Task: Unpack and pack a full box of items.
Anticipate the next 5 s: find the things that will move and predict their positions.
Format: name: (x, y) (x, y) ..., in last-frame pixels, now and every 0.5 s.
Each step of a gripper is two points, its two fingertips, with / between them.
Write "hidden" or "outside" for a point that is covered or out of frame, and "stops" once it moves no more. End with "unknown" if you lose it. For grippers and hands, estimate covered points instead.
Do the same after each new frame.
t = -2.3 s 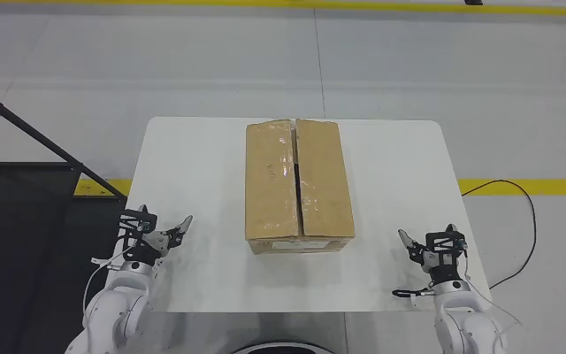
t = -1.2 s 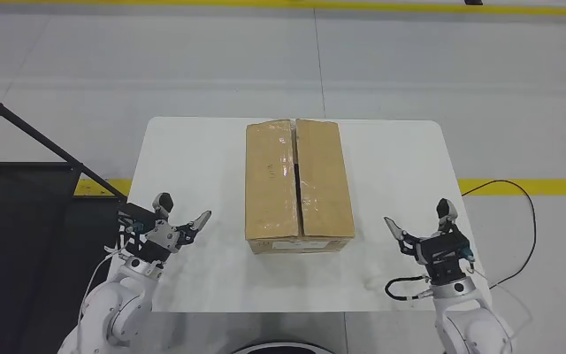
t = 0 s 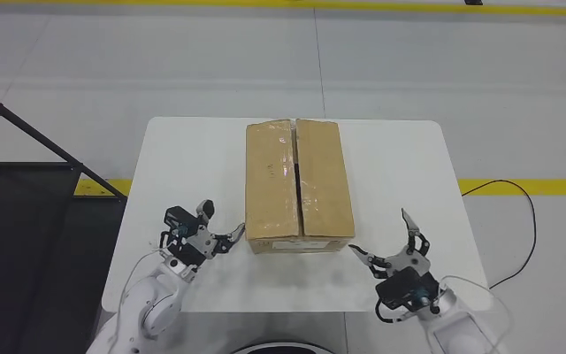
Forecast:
brown cardboard box: (298, 187) (303, 186) (309, 185) (315, 182) (317, 181) (317, 181) (317, 181) (316, 178) stops
robot's left gripper: (206, 200)/(249, 228) (227, 201)/(267, 233) (247, 200)/(285, 235) (266, 199)/(303, 236) (240, 187)/(282, 220) (166, 159)/(211, 177) (165, 146)/(208, 165) (165, 146)/(208, 165) (165, 146)/(208, 165) (161, 140)/(203, 155) (163, 135)/(205, 151)
robot's right gripper: (346, 248)/(405, 208) (340, 248)/(395, 207) (346, 245)/(402, 209) (352, 239)/(413, 209) (343, 250)/(402, 217) (346, 237)/(409, 209) (391, 217)/(455, 205) (379, 203)/(439, 194) (376, 192)/(436, 183) (385, 183)/(458, 172) (382, 185)/(457, 171)

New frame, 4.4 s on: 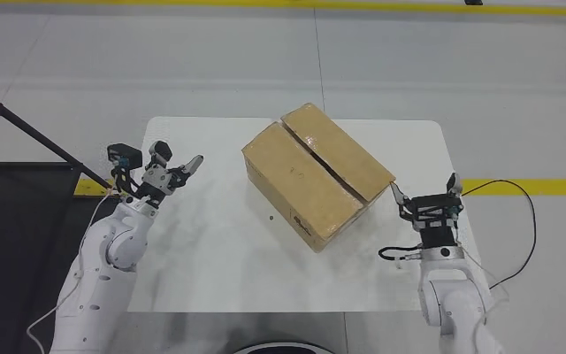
brown cardboard box: (315, 175) (315, 175) (315, 175) (315, 175) (316, 176) (321, 179) (327, 182) (332, 185) (332, 186) (336, 187) (340, 187)
robot's left gripper: (161, 143)/(203, 158) (163, 135)/(205, 151) (166, 131)/(208, 147) (198, 118)/(238, 144) (221, 116)/(257, 149) (228, 128)/(258, 165) (239, 141)/(267, 182) (244, 157)/(270, 202) (227, 146)/(262, 182) (246, 157)/(276, 197) (260, 170)/(285, 215)
robot's right gripper: (386, 184)/(456, 174) (382, 185)/(457, 171) (382, 186)/(457, 172) (401, 201)/(478, 196) (406, 209)/(482, 206) (405, 208)/(480, 205) (405, 208)/(481, 205) (403, 208)/(479, 203) (409, 209)/(487, 207) (412, 211)/(490, 210) (413, 213)/(490, 212)

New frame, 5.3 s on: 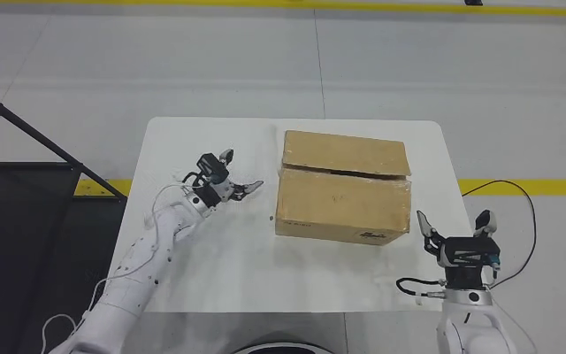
robot's left gripper: (229, 148)/(264, 185) (235, 127)/(270, 162) (241, 116)/(278, 150) (207, 108)/(253, 136) (179, 124)/(228, 146) (165, 144)/(212, 168) (152, 156)/(195, 185) (136, 159)/(182, 185) (149, 176)/(193, 205) (121, 149)/(188, 174) (103, 143)/(173, 161)
robot's right gripper: (413, 212)/(490, 211) (424, 214)/(502, 216) (433, 216)/(512, 219) (418, 207)/(494, 205) (409, 200)/(484, 193) (402, 196)/(477, 186) (398, 196)/(473, 184) (395, 193)/(470, 179) (391, 189)/(464, 173) (399, 199)/(453, 166) (414, 197)/(462, 162)

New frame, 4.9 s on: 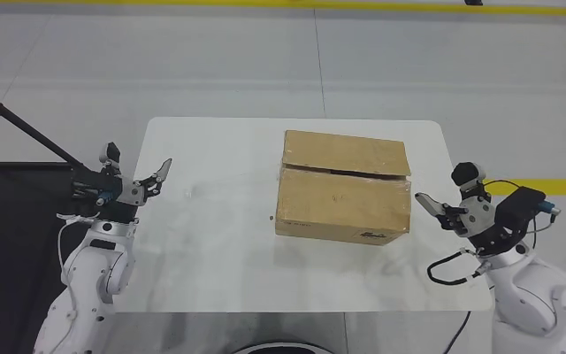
brown cardboard box: (342, 188) (342, 188) (342, 188) (335, 188) (319, 189) (312, 189) (312, 189) (312, 191) stops
robot's left gripper: (103, 143)/(173, 161) (112, 137)/(179, 157) (107, 138)/(174, 155) (110, 140)/(174, 155) (106, 140)/(170, 154) (114, 135)/(177, 150) (122, 137)/(182, 151) (133, 140)/(190, 156) (144, 140)/(197, 160) (196, 174)/(233, 229) (221, 202)/(244, 259)
robot's right gripper: (414, 197)/(462, 162) (432, 166)/(450, 160) (425, 167)/(415, 173) (406, 172)/(396, 175) (391, 170)/(381, 172) (399, 166)/(384, 169) (417, 172)/(390, 174) (400, 178)/(377, 181) (425, 209)/(374, 203) (365, 276)/(348, 248) (383, 248)/(353, 235)

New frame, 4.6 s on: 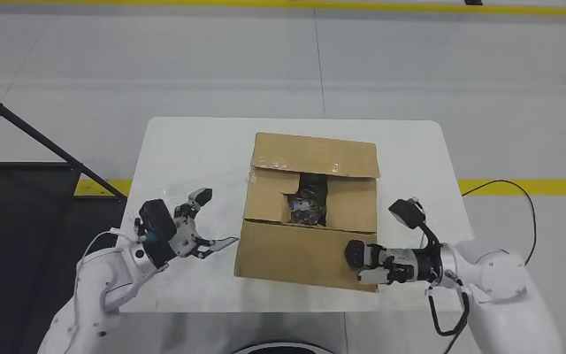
robot's left gripper: (205, 186)/(237, 242) (219, 200)/(244, 256) (218, 199)/(244, 255) (218, 199)/(244, 255) (218, 199)/(244, 255) (218, 199)/(244, 255) (218, 199)/(244, 255) (193, 183)/(224, 226) (206, 184)/(242, 221) (216, 186)/(251, 224) (191, 181)/(230, 216)
robot's right gripper: (360, 279)/(345, 250) (390, 237)/(356, 228) (382, 208)/(351, 210) (363, 168)/(349, 187) (367, 127)/(359, 147) (361, 95)/(364, 120) (355, 98)/(359, 125) (338, 115)/(336, 135) (314, 149)/(319, 165) (296, 161)/(306, 178) (286, 152)/(288, 169)

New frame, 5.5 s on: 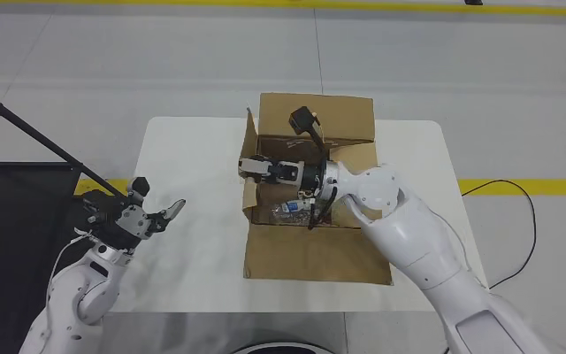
robot's left gripper: (138, 177)/(186, 203) (116, 180)/(167, 202) (109, 180)/(161, 202) (105, 150)/(161, 187) (193, 124)/(232, 186) (298, 134)/(326, 182) (312, 148)/(341, 195) (332, 169)/(367, 193) (322, 185)/(355, 197) (328, 189)/(358, 194) (337, 186)/(365, 189)
robot's right gripper: (241, 163)/(248, 167) (210, 180)/(226, 182) (203, 185)/(222, 187) (224, 183)/(236, 176) (331, 189)/(326, 164) (418, 213)/(398, 186) stops

